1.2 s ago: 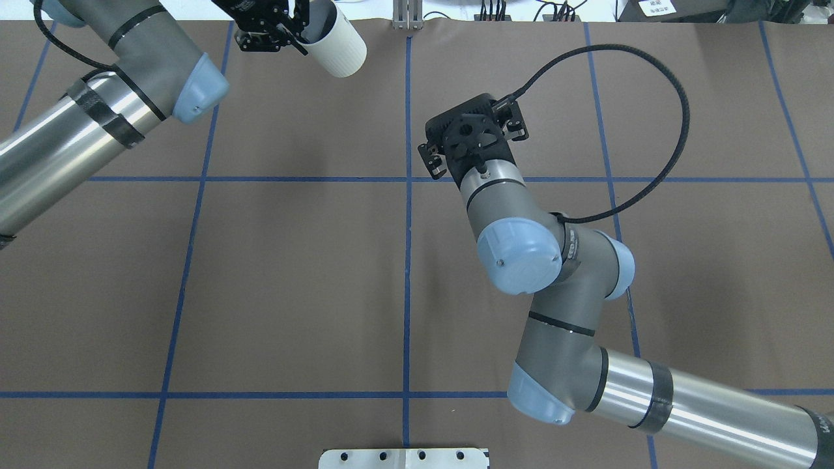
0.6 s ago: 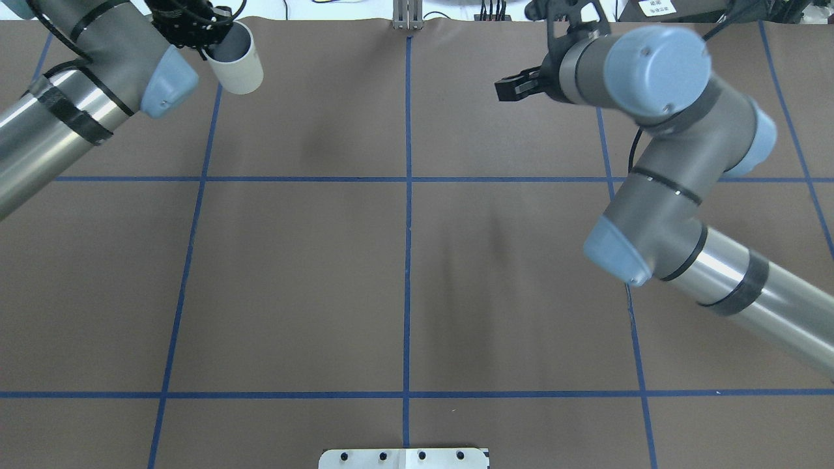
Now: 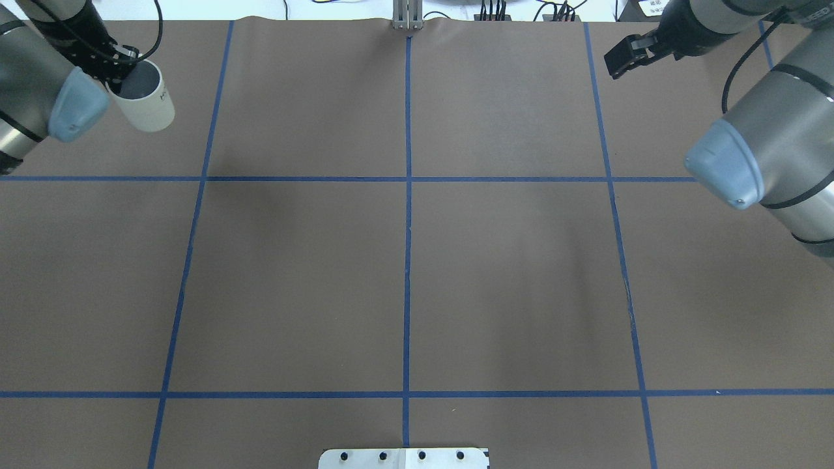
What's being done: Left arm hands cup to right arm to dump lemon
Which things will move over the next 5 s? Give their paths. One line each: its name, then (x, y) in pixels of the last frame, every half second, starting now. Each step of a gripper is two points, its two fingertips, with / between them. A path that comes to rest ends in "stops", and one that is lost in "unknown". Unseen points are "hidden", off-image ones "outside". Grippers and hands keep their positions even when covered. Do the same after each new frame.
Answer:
white mug: (142, 95) (85, 166) (55, 208) (55, 219) (61, 229) stops
robot's left gripper: (113, 90)/(116, 90) (56, 162)/(59, 162) (21, 212)/(24, 212) (22, 223)/(25, 223) (32, 233)/(37, 231) (12, 230)/(57, 219) outside/(24, 183) outside outside outside outside
robot's right gripper: (615, 76)/(673, 58) (687, 120)/(744, 100) (752, 168)/(807, 147) (761, 177)/(816, 158) (758, 178)/(814, 160) (758, 177)/(814, 159) (781, 175)/outside outside outside outside outside

